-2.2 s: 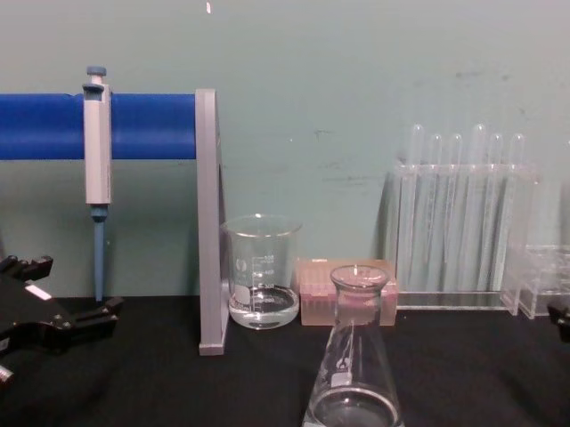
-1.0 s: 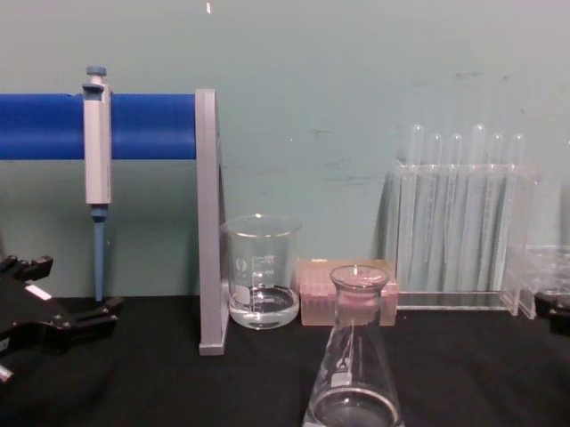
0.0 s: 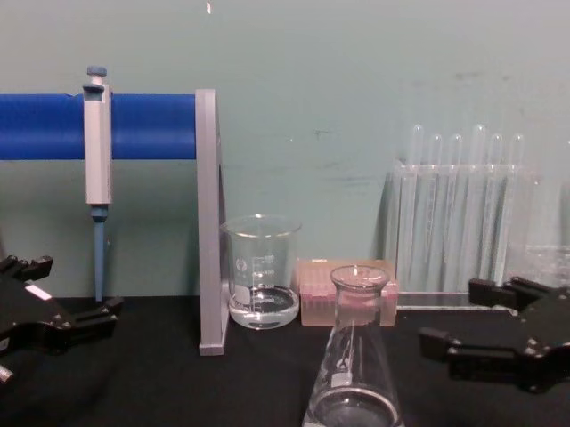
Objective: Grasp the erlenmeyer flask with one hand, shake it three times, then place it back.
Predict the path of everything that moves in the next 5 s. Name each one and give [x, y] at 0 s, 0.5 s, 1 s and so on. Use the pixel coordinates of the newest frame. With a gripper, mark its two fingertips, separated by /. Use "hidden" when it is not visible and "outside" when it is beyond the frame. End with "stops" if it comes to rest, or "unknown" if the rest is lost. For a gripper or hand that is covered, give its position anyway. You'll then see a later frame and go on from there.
glass erlenmeyer flask: [354, 365] [354, 365] [354, 365] [354, 365] [354, 365] [354, 365] [354, 365] [356, 363] [362, 345] [381, 275] [397, 239]
robot's right gripper: [427, 336]/[475, 287] [370, 341]/[418, 292] [333, 334]/[383, 290] [314, 328]/[365, 289] [306, 326]/[358, 287] [302, 326]/[354, 287] [308, 320]/[347, 291] [317, 314]/[341, 296] [324, 297]/[349, 281] [347, 210]/[375, 198] [368, 165]/[397, 156]

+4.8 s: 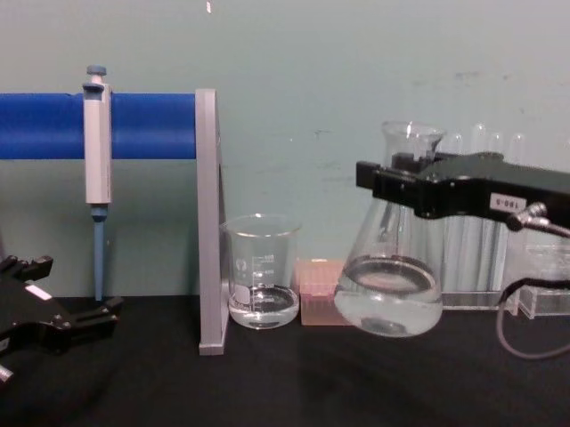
glass erlenmeyer flask: [395, 237] [401, 243] [403, 245] [393, 253] [356, 272] [301, 304] [274, 331] [289, 333] [360, 299] [431, 265] [447, 253]
robot's right gripper: [364, 169]/[393, 159] [371, 175]/[400, 165] [373, 177]/[402, 167] [366, 184]/[395, 173] [323, 200]/[351, 187] [255, 224]/[282, 205] [218, 262]/[243, 234] [223, 260]/[249, 232] [306, 198]/[334, 183] [402, 184]/[432, 176] [458, 189]/[490, 183]

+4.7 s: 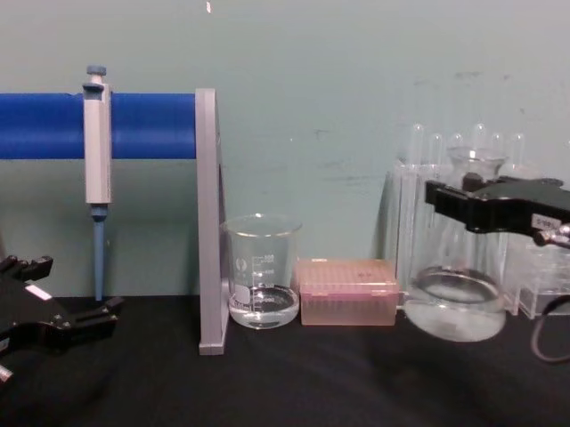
glass erlenmeyer flask: [460, 251] [438, 255] [417, 259] [395, 263] [347, 291] [322, 315] [315, 316] [328, 297] [387, 251] [443, 246] [477, 244]
robot's right gripper: [432, 188]/[463, 180] [464, 190]/[497, 184] [444, 192]/[475, 186] [361, 197]/[389, 185] [297, 218]/[322, 199] [269, 245]/[289, 219] [258, 264]/[276, 234] [281, 226]/[304, 204] [352, 185]/[380, 173] [426, 178]/[457, 171] [463, 181]/[496, 176]

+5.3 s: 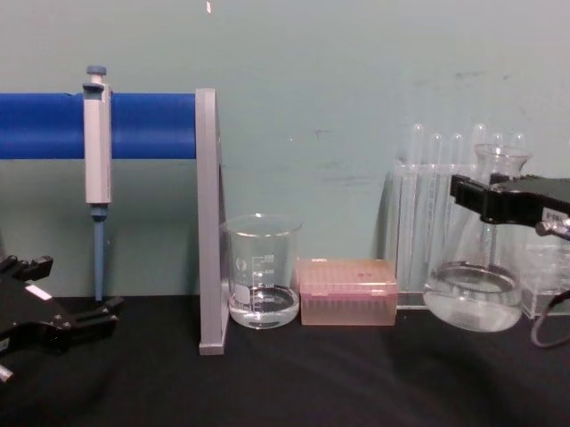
glass erlenmeyer flask: [479, 245] [434, 250] [386, 267] [373, 286] [363, 308] [362, 335] [362, 349] [363, 354] [364, 358] stops
robot's right gripper: [460, 182]/[493, 178] [411, 185]/[441, 177] [352, 199]/[379, 185] [333, 218]/[358, 202] [324, 243]/[349, 226] [324, 272]/[348, 255] [323, 287]/[347, 270] [325, 296]/[349, 279] [324, 303]/[348, 286] [325, 306]/[349, 289] [321, 309]/[352, 287]

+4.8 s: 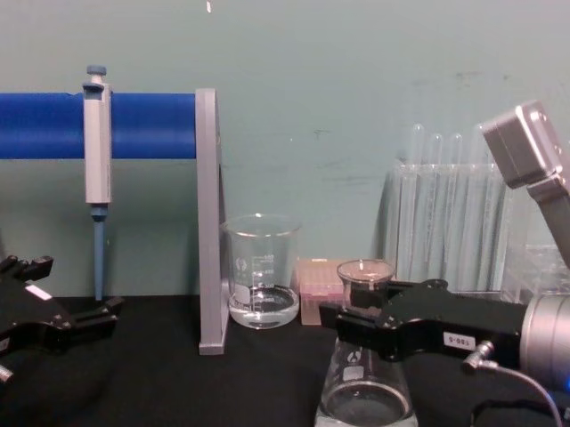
robot's right gripper: [326, 306]/[349, 290] [314, 314]/[359, 282] [312, 318]/[364, 281] [371, 333]/[419, 292] [429, 321]/[477, 281] [465, 234]/[527, 216] [453, 241]/[521, 226] [443, 305]/[508, 286] [442, 324]/[506, 303] stops

